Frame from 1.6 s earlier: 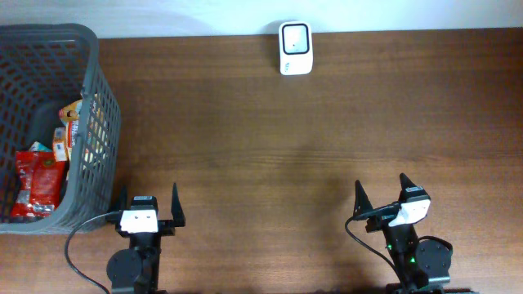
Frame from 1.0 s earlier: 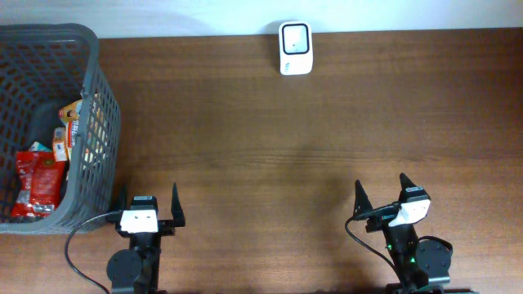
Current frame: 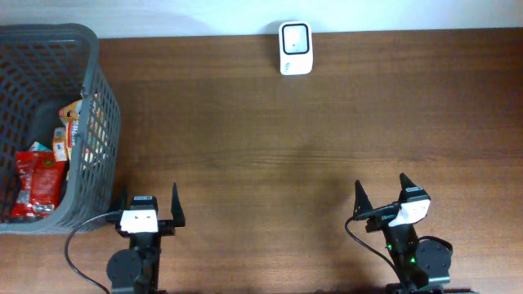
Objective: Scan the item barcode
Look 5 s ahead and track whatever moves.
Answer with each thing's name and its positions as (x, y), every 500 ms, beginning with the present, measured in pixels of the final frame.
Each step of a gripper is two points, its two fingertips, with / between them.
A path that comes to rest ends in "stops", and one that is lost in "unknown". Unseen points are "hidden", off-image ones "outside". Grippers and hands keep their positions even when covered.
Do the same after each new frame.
robot's left gripper: (126, 187)/(172, 185) (126, 187)/(172, 185) (126, 187)/(172, 185) (158, 172)/(205, 193) (90, 131)/(162, 153) outside outside/(3, 91) (35, 143)/(66, 122) (32, 132)/(63, 113) (57, 149)/(81, 134) (70, 159)/(90, 146)

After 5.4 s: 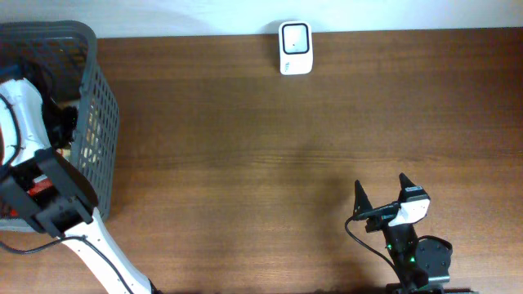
yellow snack bag: (75, 132) (25, 76) (196, 59) (280, 165) stops
red snack bag: (37, 182) (36, 181) (36, 181) (36, 181) (36, 181) (36, 181) (36, 181) (36, 181) (35, 180) (20, 147) (145, 31)
robot's left gripper: (77, 150)/(77, 150) (20, 96)/(20, 96) (193, 85)/(193, 85) (264, 164)/(276, 169) (198, 104)/(243, 109) (26, 121)/(74, 93) (1, 157)/(31, 124) (21, 171)/(54, 152) (31, 194)/(64, 176) (27, 153)/(30, 152) (151, 31)/(154, 30)

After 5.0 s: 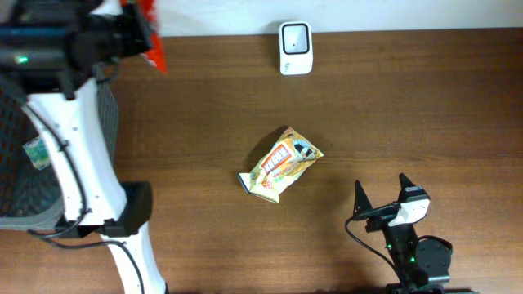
red snack bag: (145, 31) (257, 140) stops
small orange packet: hidden (74, 128) (74, 128) (74, 128) (74, 128) hidden hidden (221, 97) (257, 131) (286, 159) (286, 159)
robot's left gripper: (151, 31)/(154, 30) (252, 143)/(265, 145) (147, 41)/(195, 33) outside/(10, 78) (63, 147)/(83, 126) (75, 131)/(75, 131) outside (247, 123)/(247, 123) (253, 110)/(284, 112) outside/(14, 73) (15, 153)/(43, 134)

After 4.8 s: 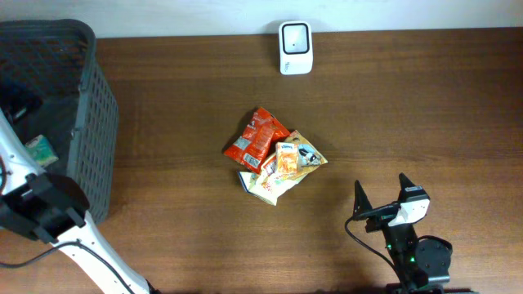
grey plastic basket: (48, 125) (38, 105) (38, 105) (38, 107) (40, 113) (42, 119) (43, 138) (44, 149) stops
small teal packet: (40, 152) (31, 133) (31, 133) (31, 135) (32, 141) (33, 146) (35, 160) (37, 167) hidden hidden hidden
robot's left gripper: outside/(31, 115) (23, 159)/(49, 143) outside/(19, 124) (45, 181)/(45, 181) (2, 207)/(2, 207) (6, 194)/(6, 194) (4, 253)/(4, 253) outside (10, 159)/(30, 143) (28, 178)/(49, 168) (43, 169)/(43, 169)

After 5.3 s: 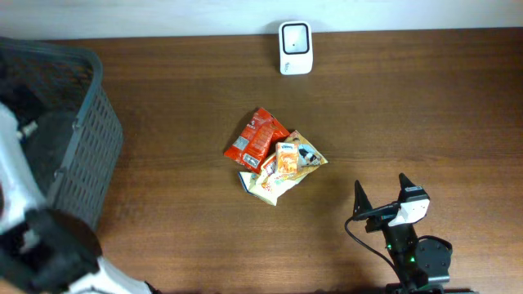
small teal packet: (25, 131) (212, 91) (299, 147) (304, 158) stops
robot's left gripper: (19, 118)/(19, 118) (212, 97)/(212, 97) (271, 145)/(289, 148) (135, 78)/(185, 73) (48, 123)/(96, 108) (69, 102)/(97, 95) (51, 68)/(87, 58) (72, 115)/(128, 100) (255, 145)/(290, 161) (266, 146)/(298, 164) (281, 163)/(312, 182)

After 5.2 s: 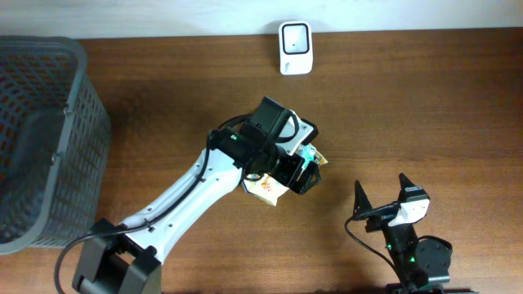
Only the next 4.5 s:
yellow snack bag: (283, 168) (283, 168) (283, 168) (269, 160) (258, 155) (256, 155) (256, 155) (257, 157) (276, 173) (282, 180)
red snack bag: hidden hidden (257, 140) (240, 135) (224, 130) stops
small orange packet: hidden hidden (285, 160) hidden hidden hidden (263, 145) (282, 145) (301, 163) (304, 170)
small teal packet: (304, 158) (304, 158) (304, 158) (287, 150) (292, 148) (323, 155) (323, 155) (323, 155) (332, 159) (333, 159)
robot's left gripper: (287, 161)/(317, 181) (287, 171)/(316, 191) (288, 152)/(313, 165) (281, 154)/(283, 155) (261, 144)/(263, 144) (305, 146)/(329, 154) (252, 158)/(257, 159) (264, 143)/(264, 143) (267, 171)/(267, 171) (268, 158)/(268, 158)

